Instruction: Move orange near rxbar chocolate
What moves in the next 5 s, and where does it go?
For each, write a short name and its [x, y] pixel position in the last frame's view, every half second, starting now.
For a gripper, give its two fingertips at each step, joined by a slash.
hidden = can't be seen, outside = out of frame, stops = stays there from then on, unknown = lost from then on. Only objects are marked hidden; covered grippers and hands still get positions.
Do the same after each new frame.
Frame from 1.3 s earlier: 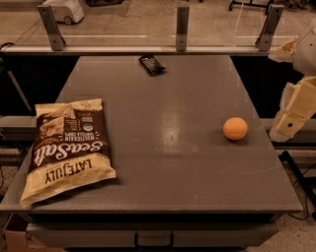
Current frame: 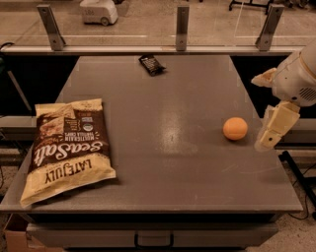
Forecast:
orange: [235, 128] [235, 128] [235, 128] [235, 128] [234, 126] [235, 117] [236, 107] [236, 107] [222, 100] [199, 87] [178, 73]
robot gripper: [258, 149]/[252, 82] [251, 151]/[246, 92] [244, 153]/[240, 102] [237, 151]/[234, 111] [231, 141]/[228, 120] [233, 132]/[230, 110] [234, 123]/[231, 100] [234, 123]/[231, 101] [218, 115]/[217, 94] [196, 100]/[195, 81] [175, 86]/[174, 67]

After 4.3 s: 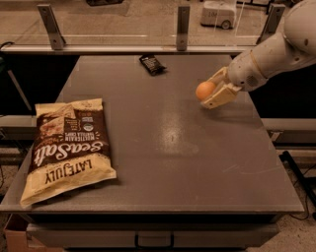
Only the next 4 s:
orange: [206, 92] [185, 78] [173, 70] [168, 67] [166, 68] [163, 70] [161, 71] [160, 72] [159, 75]
robot gripper: [202, 105]/[202, 86] [182, 90]/[181, 72] [170, 82]/[170, 64] [164, 79]/[165, 61] [161, 80]/[163, 63] [160, 87]/[166, 58] [165, 92]/[175, 49] [180, 89]/[191, 45] [211, 83]/[225, 37]

